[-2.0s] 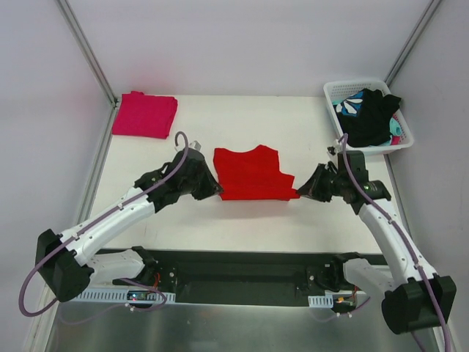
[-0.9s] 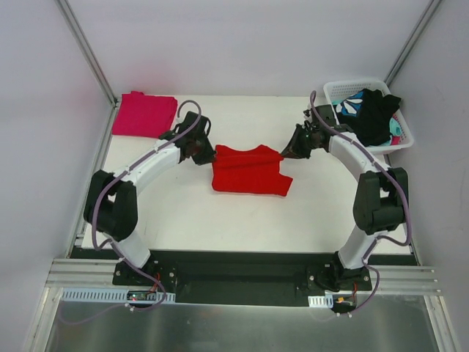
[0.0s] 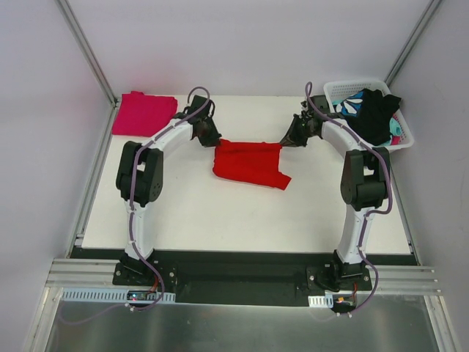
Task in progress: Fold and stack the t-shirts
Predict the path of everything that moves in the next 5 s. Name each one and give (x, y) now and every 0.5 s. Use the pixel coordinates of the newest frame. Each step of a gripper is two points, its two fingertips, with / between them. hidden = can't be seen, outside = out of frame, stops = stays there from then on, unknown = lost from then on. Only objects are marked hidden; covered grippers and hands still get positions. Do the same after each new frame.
robot's left gripper: (219, 143)/(219, 143) (211, 150)/(223, 144) (200, 157)/(217, 149) (198, 164)/(215, 157) (206, 163)/(222, 156) (209, 166)/(224, 159) (213, 173)/(225, 165) (219, 183)/(233, 176) (223, 187)/(237, 180) (220, 192)/(235, 185) (171, 168)/(184, 157)
robot's right gripper: (281, 144)/(281, 144) (278, 144)/(286, 148) (273, 147)/(285, 152) (275, 165)/(287, 169) (275, 167)/(285, 171) (276, 175)/(283, 178) (275, 177)/(277, 178) (276, 184)/(278, 184) (269, 170)/(271, 171) (261, 173)/(261, 173) (240, 168)/(240, 168)

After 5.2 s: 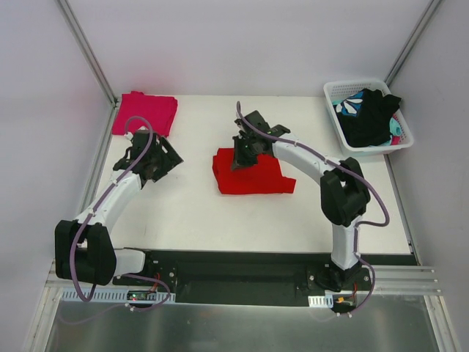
folded pink t-shirt: (144, 115) (144, 115) (144, 115) (144, 115) (144, 115) (144, 115) (144, 115) (144, 115) (144, 115) (145, 116) (153, 146)
robot's left gripper: (168, 171)/(182, 160) (169, 173)/(183, 162) (170, 178)/(184, 167) (179, 178)/(193, 169) (214, 184)/(229, 179) (223, 185)/(238, 180) (171, 134)/(187, 127) (145, 123)/(160, 116) (147, 111)/(158, 100) (148, 123)/(156, 110) (153, 152)/(162, 139)
robot's right gripper: (232, 169)/(232, 169) (226, 184)/(226, 184) (229, 201)/(229, 201) (235, 184)/(235, 184) (283, 184)/(283, 184) (287, 182)/(287, 182) (284, 177)/(287, 178) (283, 189)/(286, 190) (282, 191)/(284, 191) (282, 193)/(284, 193) (279, 189)/(281, 189)

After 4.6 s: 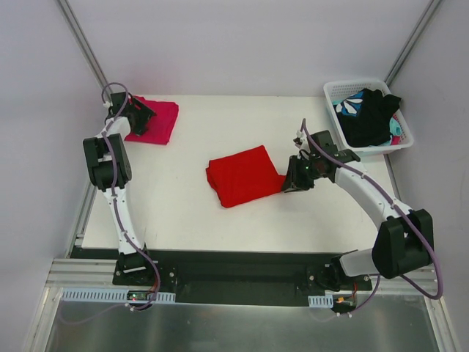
red t-shirt: (245, 177) (245, 177) (245, 177) (245, 177) (245, 177) (245, 177) (245, 177) (253, 178) (274, 182) (293, 188) (298, 190)
folded pink t-shirt: (147, 120) (155, 155) (167, 171) (177, 184) (177, 184) (177, 184) (177, 184) (185, 182) (206, 176) (226, 174) (230, 176)
robot's left gripper: (149, 127)/(156, 115) (159, 164)/(169, 152) (183, 185)/(194, 174) (180, 188)/(192, 175) (191, 178)/(205, 166) (187, 179)/(203, 170) (164, 179)/(179, 170) (174, 184)/(185, 177) (200, 177)/(211, 173) (225, 177)/(237, 174) (225, 180)/(237, 177)
robot's right gripper: (281, 190)/(284, 191) (279, 190)/(282, 190) (284, 193)/(287, 193) (286, 198)/(289, 199) (281, 182)/(284, 183) (265, 165)/(267, 165) (253, 173)/(254, 173) (257, 180)/(258, 181) (279, 184)/(279, 185) (301, 194)/(302, 194) (306, 182)/(307, 183)

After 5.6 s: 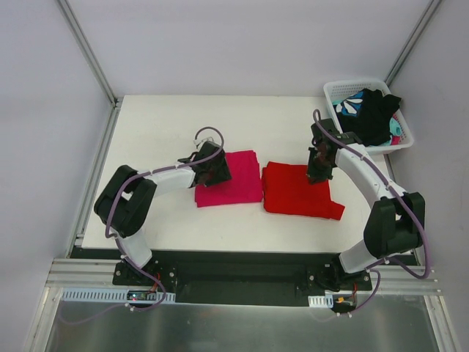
red t-shirt: (298, 191) (298, 191) (298, 191) (298, 191) (298, 191) (298, 191) (298, 191) (300, 191) (299, 191) (293, 189) (285, 187)
folded pink t-shirt: (228, 179) (222, 180) (216, 181) stops
robot's left gripper: (216, 183)/(227, 179) (202, 180)/(214, 176) (214, 183)/(230, 179) (238, 178)/(254, 174) (250, 184)/(264, 179) (262, 187)/(276, 182) (264, 192)/(279, 188) (272, 192)/(278, 189) (274, 191)/(275, 191) (262, 192)/(262, 191) (257, 184)/(257, 184)
robot's right gripper: (310, 182)/(311, 182) (310, 183)/(311, 183) (310, 182)/(316, 184) (323, 193)/(329, 196) (333, 190)/(339, 194) (334, 188)/(343, 195) (343, 191)/(351, 200) (337, 189)/(343, 199) (331, 180)/(335, 190) (329, 181)/(331, 191) (312, 181)/(317, 189)

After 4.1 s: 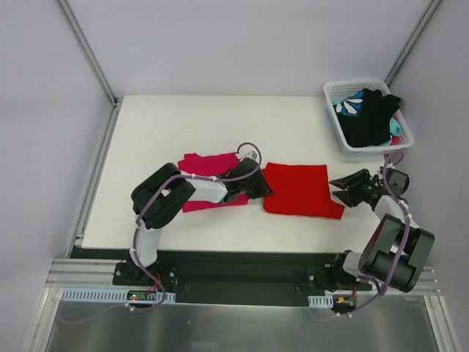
red t-shirt: (298, 191) (291, 189) (283, 187) (281, 185) (281, 185) (280, 184) (277, 174) (271, 166) (252, 165) (233, 167) (218, 171)
robot's left gripper: (272, 192)/(273, 192) (259, 190)/(260, 190) (256, 184)/(256, 184) (254, 183)/(255, 183) (255, 184)/(255, 184) (256, 184)/(257, 184) (253, 173)/(253, 172) (248, 167)/(249, 167) (225, 160)/(225, 160) (202, 168)/(202, 167) (190, 169)/(190, 168)
robot's right gripper: (331, 182)/(334, 191) (325, 184)/(327, 194) (312, 185)/(318, 193) (310, 186)/(315, 194) (295, 183)/(301, 190) (292, 188)/(292, 189) (293, 172)/(293, 172) (291, 169)/(291, 169) (271, 162)/(271, 162) (250, 163)/(250, 163) (238, 167)/(239, 167)

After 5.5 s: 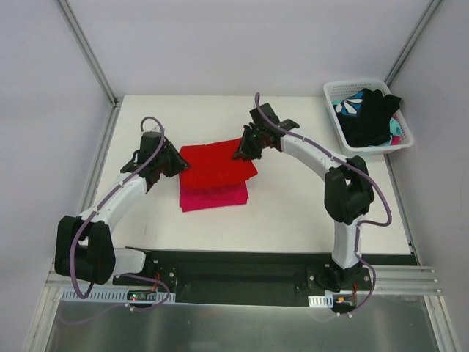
red t-shirt: (215, 164) (214, 160) (215, 169) (214, 176) (214, 178) (214, 180) (214, 182) stops
robot's left gripper: (188, 165)/(188, 164) (186, 155)/(187, 155) (187, 169)/(187, 169) (186, 179)/(186, 179) (187, 187)/(188, 186) (177, 192)/(193, 182) (173, 178)/(191, 167) (189, 180)/(206, 170) (193, 188)/(209, 177) (191, 193)/(206, 182) (207, 170)/(227, 163)
robot's right gripper: (234, 159)/(234, 159) (233, 155)/(233, 155) (233, 163)/(233, 163) (233, 174)/(233, 174) (232, 179)/(233, 179) (229, 182)/(240, 185) (233, 180)/(247, 183) (235, 171)/(235, 171) (235, 188)/(235, 188) (234, 197)/(234, 197) (257, 183)/(262, 184)

